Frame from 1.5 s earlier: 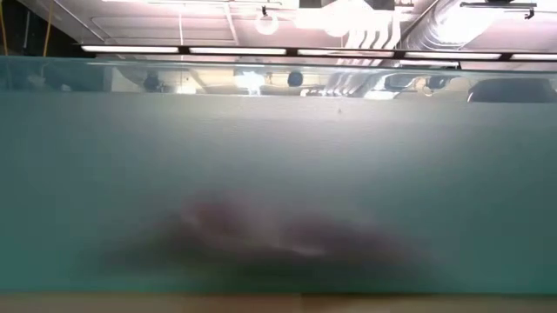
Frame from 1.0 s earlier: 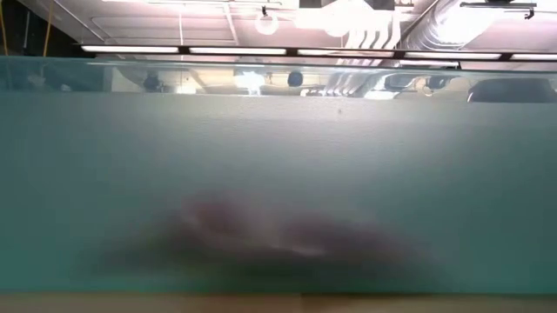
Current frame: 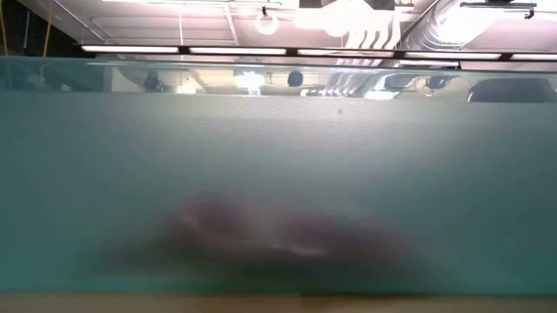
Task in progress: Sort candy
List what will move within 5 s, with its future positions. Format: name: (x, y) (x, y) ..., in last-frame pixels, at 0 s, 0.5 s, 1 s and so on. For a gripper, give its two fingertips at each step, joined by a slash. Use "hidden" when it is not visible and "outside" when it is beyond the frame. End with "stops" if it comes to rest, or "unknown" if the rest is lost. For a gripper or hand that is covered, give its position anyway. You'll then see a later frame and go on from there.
red candy packet: hidden hidden hidden (278, 145) (270, 211) (272, 219) (272, 221) (273, 223) stops
robot's left gripper: outside outside outside outside outside outside outside outside outside outside (252, 28)/(257, 5)
robot's right gripper: outside outside (312, 21)/(312, 22) (241, 162)/(243, 164) (216, 138)/(238, 164) (207, 68)/(221, 96) (268, 75)/(266, 89) (315, 40)/(309, 52) (391, 76)/(384, 84) (441, 57)/(444, 77) (521, 38)/(510, 73)

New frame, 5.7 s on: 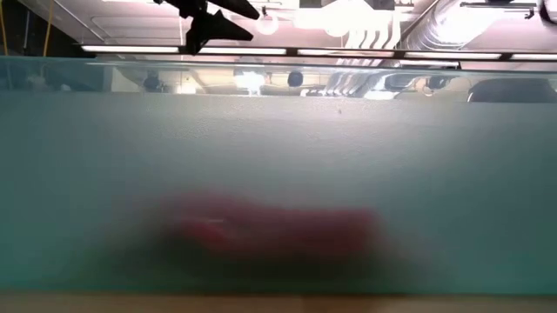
red candy packet: hidden hidden hidden hidden hidden (429, 3) (396, 79) hidden hidden hidden hidden
robot's left gripper: (252, 38)/(257, 20) (251, 42)/(258, 24) (251, 43)/(258, 26) (250, 43)/(256, 29) (222, 8)/outside outside outside outside outside outside (156, 16)/(156, 16)
robot's right gripper: outside outside outside outside outside outside (325, 65)/(325, 65) (345, 132)/(336, 137) (375, 18)/(369, 28) (436, 2)/(436, 2) (423, 8)/(423, 8)

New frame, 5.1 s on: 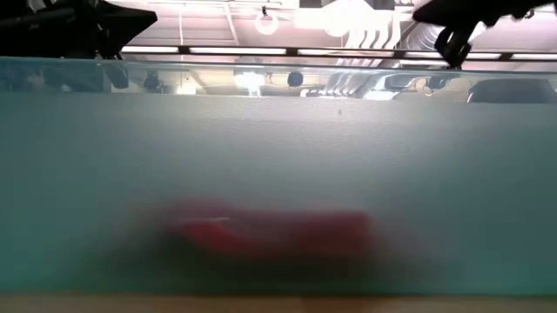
robot's left gripper: (156, 16)/(156, 16) (157, 17)/(157, 17) (158, 21)/(158, 21) (159, 28)/(159, 28) (153, 29)/(153, 29) (145, 68)/(145, 68) stops
robot's right gripper: (415, 15)/(415, 15) (439, 36)/(439, 36) (450, 62)/(450, 62) (441, 75)/(441, 75) (447, 69)/(447, 69) stops

